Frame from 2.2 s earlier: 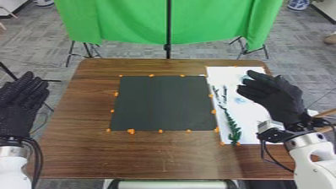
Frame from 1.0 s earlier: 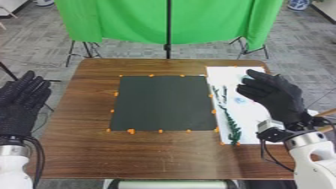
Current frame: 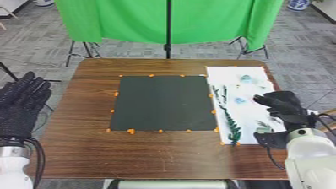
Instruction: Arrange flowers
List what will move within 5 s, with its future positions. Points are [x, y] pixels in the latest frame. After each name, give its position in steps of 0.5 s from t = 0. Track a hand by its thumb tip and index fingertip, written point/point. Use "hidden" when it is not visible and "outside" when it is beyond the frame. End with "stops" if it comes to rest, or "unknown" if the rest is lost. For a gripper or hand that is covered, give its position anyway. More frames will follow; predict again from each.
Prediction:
green fern leaf: [233, 128] [233, 128] [233, 128] [232, 128] [230, 130] [228, 133] [229, 130] [231, 130] [233, 132] [233, 131] [224, 124]
left black-gloved robot hand: [9, 82]/[32, 72] [12, 83]/[35, 74] [14, 84]/[36, 75] [16, 85]/[37, 77] [17, 86]/[39, 78] stops
right black-gloved robot hand: [265, 95]/[254, 98] [241, 113]/[240, 111] [220, 127]/[242, 112] [218, 131]/[240, 116] [218, 129]/[239, 115] [218, 128]/[238, 114] [219, 132]/[235, 116] [223, 138]/[239, 120] [228, 139]/[245, 123] [230, 137]/[241, 120] [222, 128]/[232, 111]

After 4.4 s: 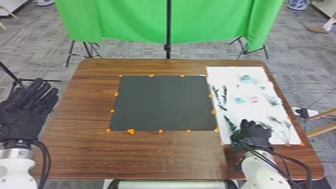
green fern leaf: [235, 132] [225, 125] [216, 118] [207, 111] [166, 115] [125, 119] [127, 119] [130, 118] [134, 117] [134, 116] [131, 115]
left black-gloved robot hand: [18, 88]/[41, 79] [17, 88]/[40, 79] [16, 89]/[38, 80] [15, 90]/[37, 81] [25, 91]/[45, 82] [36, 93]/[54, 84] [40, 91]/[58, 82] [43, 89]/[60, 81] [40, 88]/[56, 79] [39, 87]/[56, 79] [43, 86]/[60, 78]
right black-gloved robot hand: [231, 139]/[243, 121] [224, 129]/[234, 113] [216, 120]/[225, 104] [209, 111]/[216, 96] [167, 112]/[173, 94] [126, 113]/[130, 93] [128, 114]/[132, 96] [130, 115]/[135, 98] [131, 115]/[138, 98] [130, 114]/[139, 97] [128, 114]/[137, 97]

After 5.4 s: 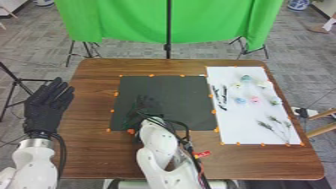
green fern leaf: [132, 115] [138, 114] [138, 113] stops
three-branched sprig with buds: [277, 128] [277, 128] [277, 128] [277, 128] [277, 128] [277, 128] [277, 128] [277, 126] [264, 107] [228, 87] [191, 100]
left black-gloved robot hand: [43, 86]/[60, 78] [45, 87]/[61, 79] [44, 87]/[61, 80] [44, 88]/[61, 80] [42, 90]/[59, 82] [35, 94]/[53, 85] [33, 96]/[51, 87] [36, 98]/[53, 90] [39, 100]/[56, 92] [45, 100]/[62, 92] [59, 95]/[75, 89]
right black-gloved robot hand: [130, 114]/[139, 97] [133, 113]/[141, 97] [135, 107]/[145, 90] [137, 100]/[150, 84] [167, 102]/[182, 86] [240, 116]/[253, 101] [281, 127]/[295, 112] [279, 129]/[292, 115] [263, 110]/[275, 99] [224, 91]/[236, 81] [190, 102]/[202, 92]

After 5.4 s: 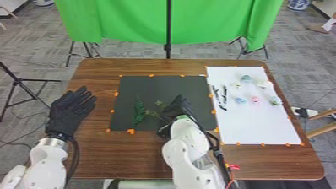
dark forked sprig: [220, 98] [220, 98] [220, 98] [220, 98] [220, 98] [220, 98] [220, 98] [220, 98] [220, 98] [215, 98] [209, 98]
left black-gloved robot hand: [69, 92]/[85, 87] [60, 92]/[77, 85] [53, 93]/[70, 87] [49, 94]/[66, 87] [47, 94]/[64, 87] [46, 94]/[63, 88] [44, 95]/[62, 88] [42, 98]/[61, 91] [43, 100]/[61, 93] [44, 101]/[62, 94] [46, 102]/[64, 95]
right black-gloved robot hand: [163, 111]/[174, 100] [162, 106]/[177, 96] [163, 114]/[178, 100] [161, 122]/[175, 104] [159, 126]/[169, 107] [156, 128]/[167, 109] [159, 124]/[173, 106] [203, 96]/[220, 81] [213, 96]/[227, 81] [209, 99]/[219, 82] [204, 99]/[212, 82]

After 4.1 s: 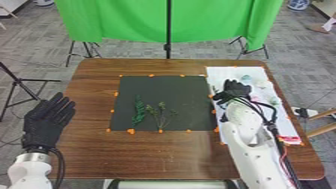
dark forked sprig: [220, 98] [214, 98] [207, 98] [198, 101] [189, 112] [186, 113] [185, 115] stops
left black-gloved robot hand: [43, 100]/[61, 93] [45, 101]/[63, 94] [46, 102]/[64, 95] [48, 102]/[65, 95] [48, 102]/[65, 96] [48, 103]/[64, 96] [42, 104]/[59, 97] [40, 105]/[57, 98] [41, 108]/[59, 100] [42, 108]/[59, 101] [46, 104]/[64, 97]
right black-gloved robot hand: [213, 98]/[226, 82] [208, 99]/[218, 82] [203, 99]/[210, 82] [195, 103]/[201, 86] [184, 110]/[192, 97] [182, 112]/[193, 96] [193, 113]/[201, 96] [195, 127]/[202, 109] [186, 130]/[193, 112] [196, 116]/[203, 100] [217, 106]/[221, 89]

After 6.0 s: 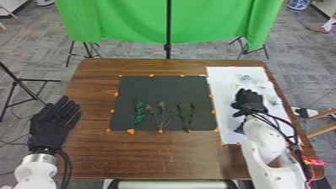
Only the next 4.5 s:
light blue flower: hidden hidden hidden [121, 107] [123, 110] [125, 114] [127, 118] stops
left black-gloved robot hand: [49, 104]/[67, 97] [48, 101]/[68, 94] [47, 97]/[70, 91] [46, 94]/[71, 89] [47, 96]/[71, 90] [48, 98]/[70, 92] [48, 100]/[69, 94] [49, 101]/[69, 95] [50, 103]/[70, 98] [49, 107]/[68, 101]
right black-gloved robot hand: [232, 106]/[238, 94] [195, 107]/[198, 94] [158, 108]/[159, 95] [121, 109]/[119, 95] [139, 98]/[138, 84] [157, 87]/[158, 73] [174, 76]/[177, 62] [237, 92]/[242, 79] [244, 100]/[247, 89] [237, 91]/[240, 81]

